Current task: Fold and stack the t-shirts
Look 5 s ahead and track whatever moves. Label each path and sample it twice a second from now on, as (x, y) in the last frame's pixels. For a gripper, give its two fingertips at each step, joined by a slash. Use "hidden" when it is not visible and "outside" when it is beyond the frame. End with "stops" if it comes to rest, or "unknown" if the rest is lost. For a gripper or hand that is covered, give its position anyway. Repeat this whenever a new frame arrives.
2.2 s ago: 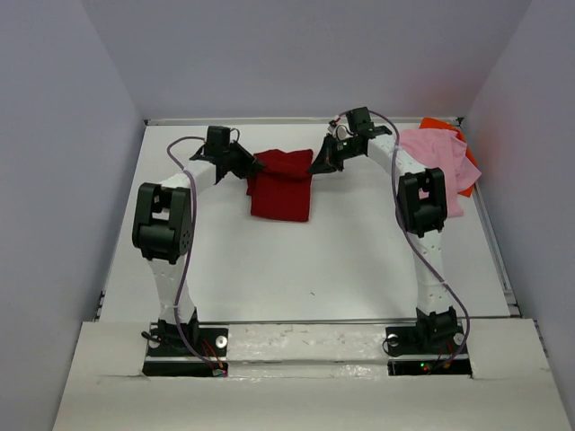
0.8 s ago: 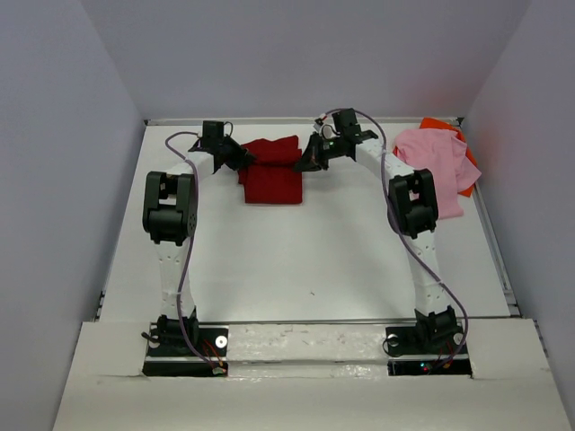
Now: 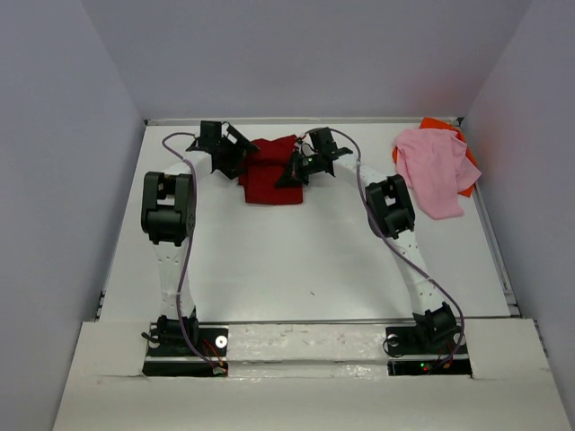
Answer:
dark red folded t-shirt: (271, 170) (270, 172) (275, 179) (290, 202) (295, 242) (295, 242) (295, 242) (295, 242) (295, 240) (293, 233) (293, 232)
robot's left gripper: (245, 169)/(258, 149) (242, 163)/(258, 141) (265, 223)/(286, 205) (265, 211)/(286, 191) (260, 210)/(281, 190) (273, 229)/(291, 209) (280, 242)/(287, 218) (291, 236)/(296, 212) (297, 227)/(300, 205) (291, 198)/(292, 176) (290, 197)/(293, 173)
robot's right gripper: (276, 187)/(276, 187) (277, 195)/(277, 195) (281, 202)/(281, 202) (298, 225)/(298, 225) (311, 268)/(311, 268) (310, 265)/(310, 265) (309, 264)/(309, 264) (308, 264)/(308, 264) (308, 265)/(308, 265) (309, 267)/(309, 267) (299, 242)/(299, 242)

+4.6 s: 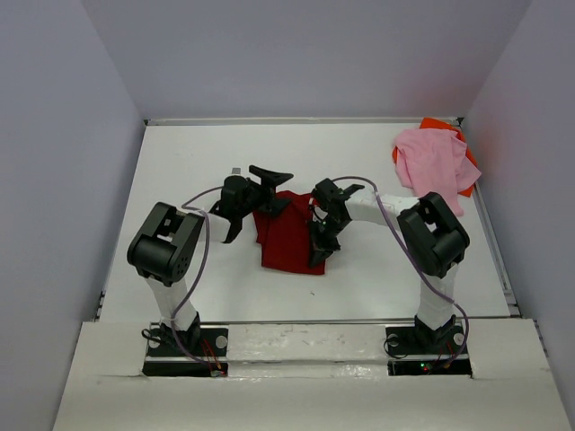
dark red folded t-shirt: (293, 232) (293, 232) (293, 232) (293, 232) (293, 232) (293, 231) (294, 230) (293, 225) (294, 223) (298, 220) (298, 221)
robot's left gripper: (290, 197)/(292, 175) (291, 196)/(294, 172) (288, 222)/(293, 202) (296, 231)/(296, 231) (303, 244)/(303, 244) (306, 260)/(306, 260) (307, 259)/(307, 259) (305, 262)/(305, 262) (305, 264)/(305, 264) (310, 256)/(310, 256) (304, 215)/(304, 215)
robot's right gripper: (309, 266)/(309, 266) (300, 241)/(300, 241) (317, 210)/(317, 210) (312, 207)/(312, 207) (312, 216)/(312, 216) (305, 225)/(305, 225) (300, 220)/(300, 220) (303, 205)/(303, 205) (309, 205)/(309, 205) (313, 206)/(313, 206) (317, 193)/(317, 193)

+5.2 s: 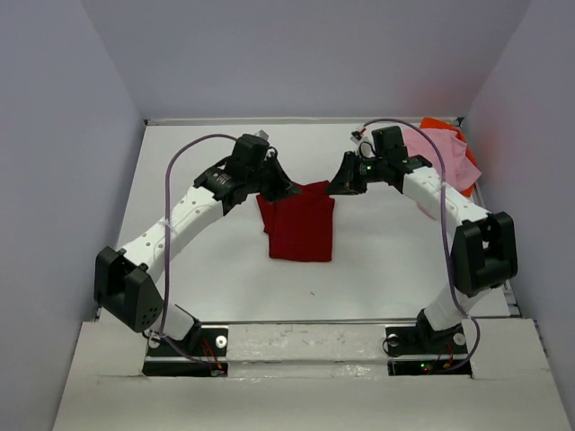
dark red folded t-shirt: (298, 221) (298, 221) (298, 221) (298, 221) (302, 218) (305, 199) (263, 166) (216, 154) (192, 152) (183, 157) (183, 157)
robot's left gripper: (300, 192)/(300, 192) (258, 226)/(270, 223) (252, 230)/(279, 226) (259, 259)/(280, 252) (280, 248)/(280, 248) (290, 224)/(290, 224) (230, 170)/(230, 170) (186, 166)/(186, 166) (163, 177)/(163, 177) (155, 187)/(164, 173) (142, 173)/(159, 151)
robot's right gripper: (325, 192)/(326, 192) (344, 233)/(353, 231) (342, 236)/(354, 233) (342, 238)/(354, 236) (342, 237)/(354, 235) (342, 237)/(354, 235) (343, 237)/(355, 236) (346, 242)/(358, 241) (345, 244)/(358, 242) stops

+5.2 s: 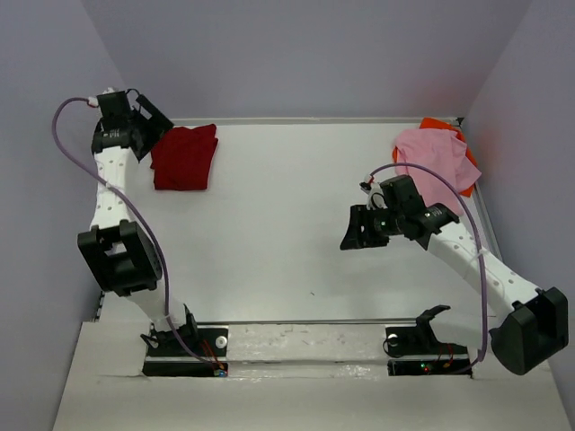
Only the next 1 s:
robot's left gripper: (151, 148)/(171, 126) (202, 220)/(229, 206) (197, 224)/(227, 213)
robot's right gripper: (340, 247)/(353, 246) (342, 233)/(355, 231) (379, 213)/(398, 210)

